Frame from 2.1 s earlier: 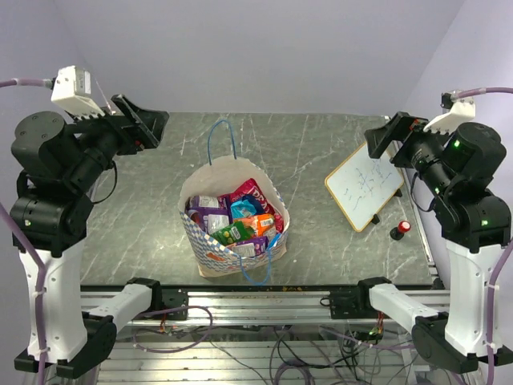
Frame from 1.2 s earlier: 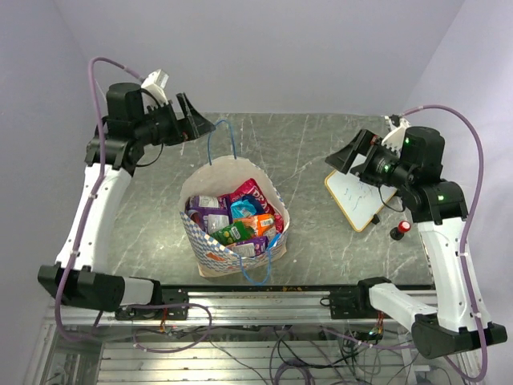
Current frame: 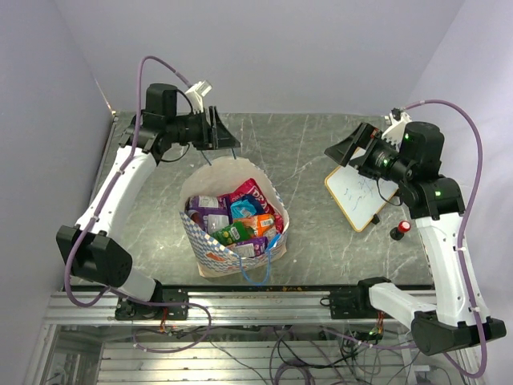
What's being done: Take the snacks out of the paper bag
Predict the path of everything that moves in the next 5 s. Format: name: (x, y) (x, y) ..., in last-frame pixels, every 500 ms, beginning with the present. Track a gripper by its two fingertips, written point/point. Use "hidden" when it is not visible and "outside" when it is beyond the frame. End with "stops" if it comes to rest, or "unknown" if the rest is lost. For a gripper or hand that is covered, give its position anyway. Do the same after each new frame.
checkered paper bag: (233, 218) (235, 219) (234, 219) (232, 218) (231, 218) (222, 212) (198, 192) (185, 185) (189, 199) stops
red chips bag: (253, 201) (253, 202) (248, 200) (248, 199) (246, 198) (228, 189) (201, 168) (190, 159) (191, 167) stops
purple and white snack packet: (208, 213) (208, 214) (206, 216) (205, 215) (206, 215) (200, 210) (177, 191) (166, 185) (172, 197) (174, 199) (176, 199)
blue snack bag: (244, 210) (244, 211) (240, 211) (239, 209) (237, 209) (221, 201) (197, 179) (191, 168) (194, 177) hidden hidden
orange snack packet: (255, 225) (255, 227) (252, 225) (252, 224) (251, 223) (238, 212) (213, 190) (202, 183) (206, 190) stops
green snack packet: (231, 234) (231, 236) (232, 237) (231, 235) (231, 235) (226, 229) (200, 209) (183, 206) (188, 215) stops
purple candy packet: (248, 247) (248, 251) (250, 250) (250, 247) (251, 247) (245, 240) (219, 216) (198, 213) (199, 221) stops
robot's left gripper: (231, 145)/(240, 145) (230, 145)/(231, 145) (220, 142)/(230, 141) (209, 139)/(226, 139) (216, 142)/(216, 142) (187, 129)/(187, 129) (168, 103)/(168, 103) (177, 111)/(177, 111) (179, 126)/(179, 126) (180, 130)/(180, 130) (181, 134)/(181, 134)
robot's right gripper: (327, 150)/(349, 161) (326, 150)/(349, 160) (321, 154)/(345, 160) (321, 155)/(346, 160) (315, 159)/(339, 160) (289, 170)/(312, 167) (260, 192)/(281, 185) (249, 207)/(270, 199) (226, 216)/(243, 194) (202, 214)/(203, 181) (200, 181)/(197, 159)

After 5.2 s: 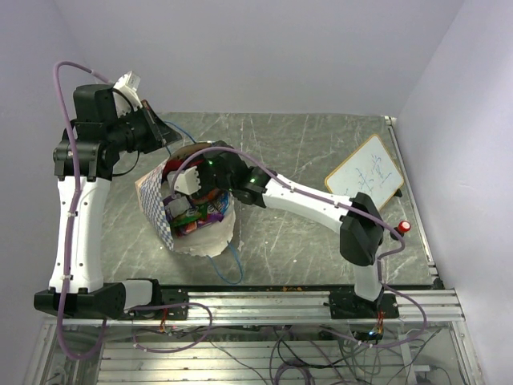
red chips bag: (191, 168) (191, 168) (191, 171) (190, 178) (188, 189) (187, 200) (228, 126) (259, 121) (261, 146) (275, 139) (277, 139)
purple and white snack packet: (176, 200) (176, 201) (177, 203) (179, 206) (182, 209) (185, 213) (188, 214) (188, 214) (188, 214) (188, 214) (191, 219)
orange snack packet: (207, 193) (204, 194) (205, 198) (206, 200) (207, 201) hidden (212, 199) (212, 199) (212, 199) (212, 199) (216, 201)
green snack packet: (189, 216) (189, 216) (192, 219) (194, 221) (195, 221) hidden (196, 221) stops
purple candy packet: (199, 222) (199, 222) (200, 227) (200, 229) stops
robot's left gripper: (181, 135)/(181, 135) (183, 135)/(183, 135) (183, 133)/(183, 133) (181, 130)/(181, 130) (179, 126)/(179, 126) (176, 124)/(176, 124) (174, 125)/(174, 125) (174, 127)/(174, 127) (175, 129)/(175, 129) (174, 131)/(174, 131) (178, 143)/(178, 143)
robot's right gripper: (201, 173)/(197, 152) (196, 162)/(194, 155) (195, 165)/(194, 164) (200, 163)/(200, 162) (199, 168)/(199, 167) (202, 146)/(203, 144) (265, 66)/(265, 65) (287, 99)/(288, 98) (281, 131)/(282, 130) (300, 132)/(300, 131) (293, 130)/(305, 124)

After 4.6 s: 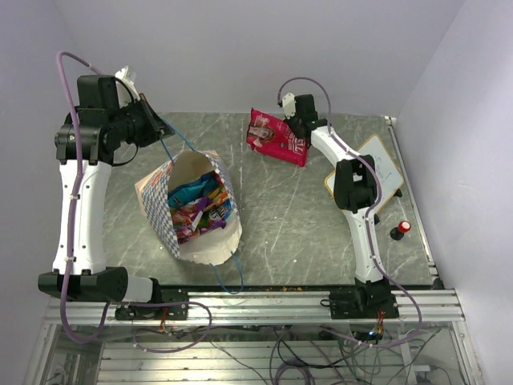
purple and white snack packet: (188, 214) (192, 221) (192, 221) (192, 221) (192, 221) (192, 221) (192, 221) (192, 221) (192, 220) (194, 219) (200, 219)
robot's left gripper: (173, 131)/(173, 131) (180, 146)/(180, 146) (182, 139)/(182, 139) (183, 139)/(183, 139) (183, 139)/(183, 139) (182, 138)/(182, 138) (181, 136)/(181, 136) (181, 136)/(181, 136) (180, 137)/(180, 137) (180, 136)/(180, 136) (178, 131)/(178, 131)
robot's right gripper: (299, 131)/(300, 130) (292, 126)/(306, 119) (250, 173)/(265, 154) (223, 233)/(229, 204) (201, 225)/(201, 197) (207, 200)/(201, 177) (204, 206)/(196, 183) (203, 241)/(189, 216) (191, 241)/(180, 221) (185, 227)/(185, 226) (204, 219)/(204, 218)

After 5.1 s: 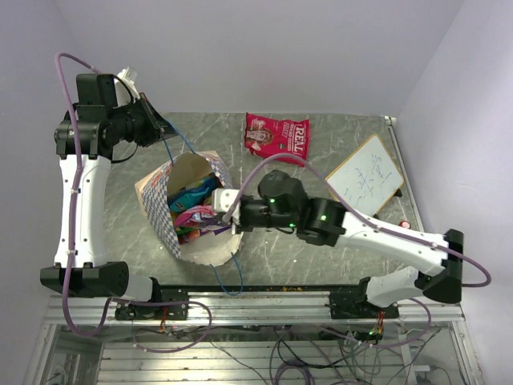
purple and white snack packet: (203, 219) (266, 135) (270, 122) (266, 122) (269, 134) stops
robot's right gripper: (211, 216)/(211, 214) (272, 128)/(274, 127) (286, 103)/(287, 102) (271, 115)/(272, 115) (282, 132)/(282, 132) (285, 135)/(291, 136) (273, 134)/(290, 128) (214, 231)/(211, 201) (203, 212)/(195, 188) (206, 198)/(199, 178) (200, 190)/(200, 189)

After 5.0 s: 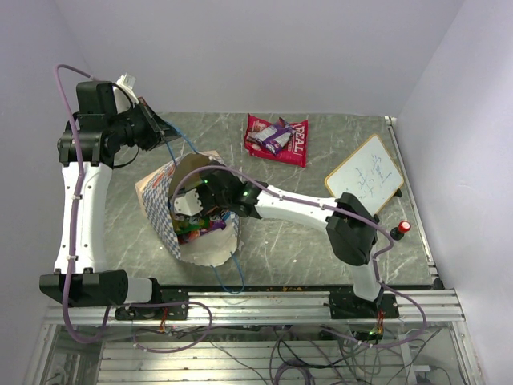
blue snack bag: (192, 196) (196, 204) (207, 227) (193, 215) (188, 204) (223, 157) (267, 97) (253, 118) (255, 113) (257, 112) (263, 124)
robot's right gripper: (200, 189)/(199, 188) (209, 193)/(209, 192) (211, 195)/(211, 194) (193, 193)/(193, 192) (186, 184)/(186, 182) (224, 118)/(225, 116) (273, 79)/(274, 78) (260, 101)/(260, 101) (265, 92)/(266, 92) (265, 96)/(266, 96) (277, 112)/(277, 112)

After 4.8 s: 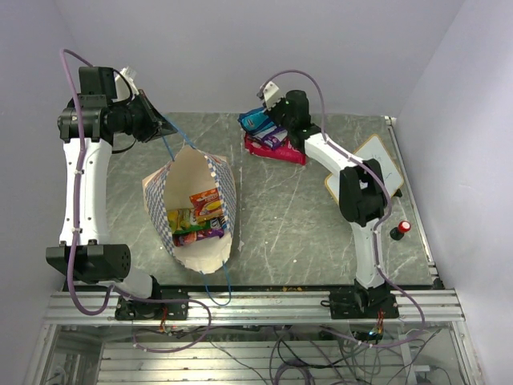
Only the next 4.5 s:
red chips bag: (276, 140) (281, 148) (283, 151) stops
purple and white snack packet: (271, 135) (277, 142) (279, 145) (280, 147) hidden (280, 143) stops
blue snack bag: (259, 120) (270, 129) (275, 138) (278, 145) (278, 144) (272, 135) (269, 132) stops
robot's left gripper: (176, 129)/(176, 129) (178, 132)/(178, 132) (178, 137)/(178, 137) (179, 140)/(179, 140) (180, 143)/(180, 143) (183, 147)/(183, 147) stops
robot's right gripper: (271, 107)/(272, 107) (285, 121)/(285, 121) (292, 148)/(293, 147) (292, 160)/(293, 159) (287, 163)/(297, 156) (283, 190)/(295, 178) (276, 202)/(287, 187) (211, 252)/(211, 230) (206, 234)/(203, 220) (208, 221)/(206, 208)

